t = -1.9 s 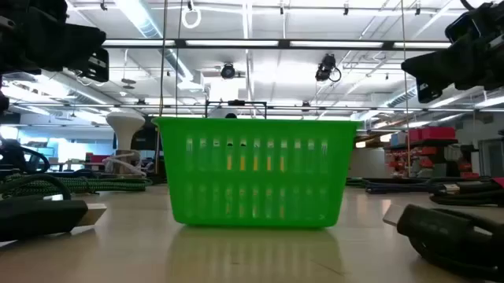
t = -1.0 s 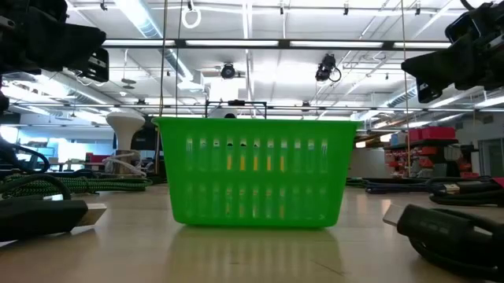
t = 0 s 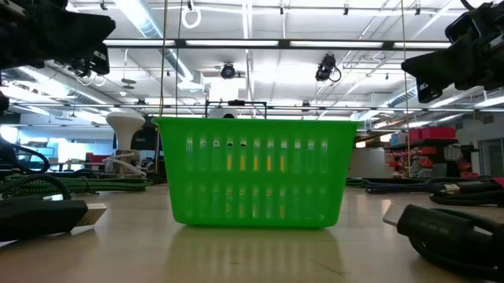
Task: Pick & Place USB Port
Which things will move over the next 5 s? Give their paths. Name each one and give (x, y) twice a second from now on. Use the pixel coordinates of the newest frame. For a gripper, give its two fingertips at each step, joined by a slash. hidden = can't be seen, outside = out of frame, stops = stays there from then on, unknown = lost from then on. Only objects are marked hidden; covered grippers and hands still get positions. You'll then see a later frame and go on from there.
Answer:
robot's left gripper: (115, 26)/(111, 23) (134, 53)/(133, 51) (133, 67)/(132, 65) stops
robot's right gripper: (406, 65)/(403, 68) (414, 3)/(411, 6) (391, 45)/(391, 48) (388, 10)/(388, 13) (326, 70)/(328, 70) (323, 122)/(325, 122) (337, 161)/(340, 161) (346, 169)/(357, 165) (353, 180)/(363, 177) (363, 182)/(364, 181) (327, 144)/(327, 144)

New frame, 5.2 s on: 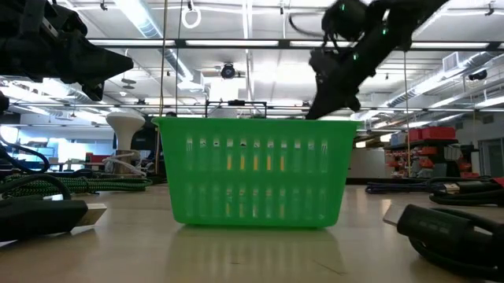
robot's right gripper: (306, 119)/(306, 119) (289, 98)/(289, 98) (264, 105)/(264, 105) (266, 113)/(266, 113) (262, 113)/(265, 117) (256, 107)/(262, 114) (244, 119)/(250, 126) (252, 133)/(259, 140) (253, 139)/(259, 145) (250, 138)/(256, 144) (239, 133)/(244, 138)

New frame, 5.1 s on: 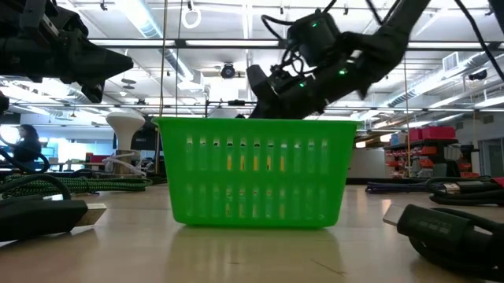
black coiled cable: hidden hidden hidden hidden hidden hidden (270, 109) (258, 80) (242, 51) (241, 81) (243, 138)
robot's left gripper: (132, 66)/(131, 63) (136, 81)/(135, 78) (138, 93)/(137, 91) (137, 91)/(137, 89) (137, 91)/(136, 89) (137, 92)/(136, 89) (137, 94)/(136, 91) (137, 94)/(136, 91) (128, 88)/(126, 84) (128, 78)/(126, 73) (137, 65)/(136, 61)
robot's right gripper: (237, 131)/(241, 135) (247, 128)/(250, 129) (282, 148)/(286, 147) (283, 160)/(289, 158) (281, 184)/(287, 181) (293, 176)/(293, 176) (282, 128)/(282, 128) (291, 66)/(292, 67) (232, 69)/(233, 70) (239, 84)/(241, 85) (235, 125)/(249, 134)

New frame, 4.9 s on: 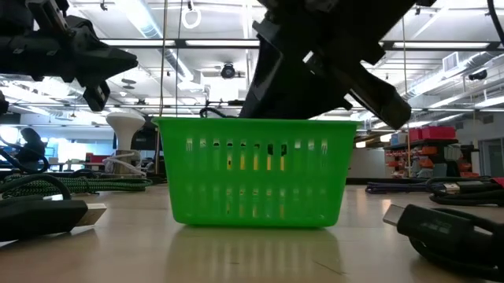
black coiled cable: (245, 134) (236, 155) (234, 160) stops
purple braided cable: (402, 188) (402, 188) (402, 188) (402, 188) (402, 188) (402, 188) (402, 188) (402, 188) (396, 187) (348, 140) (261, 75)
robot's left gripper: (137, 64)/(136, 60) (137, 65)/(136, 61) (137, 65)/(136, 61) (135, 58)/(133, 53) (136, 49)/(134, 45) (139, 52)/(138, 48) (139, 49)/(138, 45) stops
robot's right gripper: (241, 132)/(248, 135) (237, 108)/(262, 121) (365, 83)/(369, 82) (403, 146)/(401, 135) (369, 159)/(370, 151) (395, 165)/(393, 160) (398, 175)/(395, 172) (394, 187)/(390, 184) (392, 195)/(391, 194) (320, 132)/(320, 132) (247, 50)/(247, 50)

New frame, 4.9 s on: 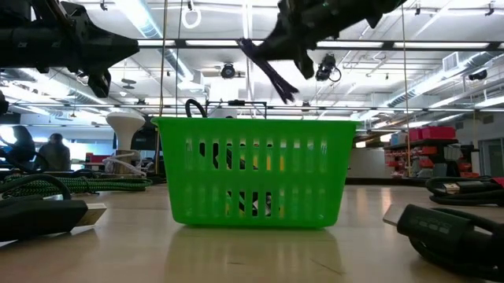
purple braided cable: (267, 70) (236, 97) (248, 127) (252, 136) hidden hidden hidden hidden hidden hidden hidden
black cable with red strap: (477, 191) (477, 191) (477, 191) (477, 191) (477, 191) (477, 191) (477, 191) (455, 169) (401, 114) (346, 58) (309, 44)
robot's left gripper: (139, 48)/(138, 44) (139, 46)/(137, 42) (138, 44)/(136, 40) (138, 44)/(136, 39) (138, 44)/(136, 39) (137, 42)/(135, 38) (137, 41)/(135, 37) (137, 40)/(135, 36) (137, 40)/(135, 36) (138, 42)/(136, 38) (134, 35)/(132, 30)
robot's right gripper: (253, 56)/(253, 56) (228, 84)/(228, 85) (245, 112)/(245, 113) (250, 123)/(251, 124) (248, 120)/(257, 126) (272, 96)/(277, 104) (409, 128)/(409, 133) (472, 173)/(472, 174) (490, 208)/(489, 208) (347, 114)/(348, 117) (289, 28)/(290, 35)

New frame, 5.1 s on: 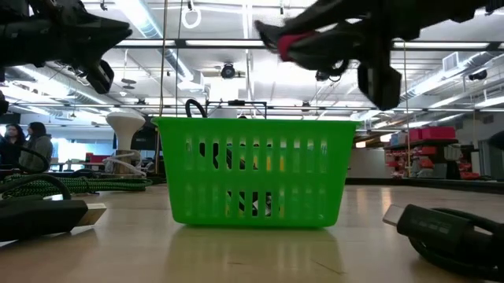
black coiled cable: (234, 160) (234, 160) (234, 160) (233, 165) (233, 171) stops
black cable with red strap: (303, 46) (245, 39) (275, 75) (274, 114) (272, 154) (272, 178) stops
robot's left gripper: (131, 31)/(129, 26) (113, 17)/(109, 11) (118, 25)/(115, 19) (118, 25)/(114, 19) (118, 27)/(114, 22) (118, 29)/(114, 23) (116, 32)/(113, 26) stops
robot's right gripper: (279, 38)/(281, 46) (231, 41)/(234, 48) (244, 65)/(253, 79) (240, 65)/(257, 88) outside/(323, 14) outside outside outside outside outside outside

